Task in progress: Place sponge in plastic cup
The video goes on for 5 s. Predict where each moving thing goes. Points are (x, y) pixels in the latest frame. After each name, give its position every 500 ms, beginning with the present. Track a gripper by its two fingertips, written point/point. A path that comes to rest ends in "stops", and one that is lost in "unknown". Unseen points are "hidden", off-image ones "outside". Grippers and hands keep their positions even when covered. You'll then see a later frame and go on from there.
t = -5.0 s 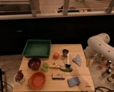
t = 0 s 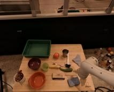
blue sponge: (74, 82) (73, 81) (73, 81) (73, 81) (72, 80) (72, 80) (72, 80) (72, 79) (71, 79) stops
robot's right gripper: (81, 86)/(73, 73) (80, 86)/(72, 74) (79, 87)/(71, 75) (79, 88)/(70, 76) (78, 88)/(69, 77) (78, 89)/(69, 78) (76, 87)/(71, 81) (74, 83)/(73, 82) (74, 82)/(73, 81) (73, 80)/(72, 79) (71, 77)/(70, 76)

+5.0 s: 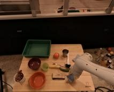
blue sponge: (71, 78) (69, 77) (67, 75) (65, 74) (63, 72) (62, 71) (60, 69) (58, 68) (56, 66) (54, 65) (53, 63)
robot's right gripper: (71, 77)/(70, 76) (70, 75)/(68, 74) (67, 74)/(66, 73) (64, 73)/(63, 72) (60, 71)/(60, 71) (59, 69)/(58, 69) (58, 67)/(57, 67) (56, 65)/(55, 65) (54, 64)/(53, 64) (52, 64)/(51, 63) (52, 63)/(51, 63)

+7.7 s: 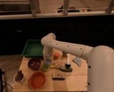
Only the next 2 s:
blue sponge: (48, 62) (45, 64) (44, 65) (43, 66) (43, 66)
robot's right gripper: (47, 62)/(46, 62) (44, 64)/(43, 64) (46, 66)/(40, 65) (49, 66)/(36, 65) (49, 66)/(36, 65)

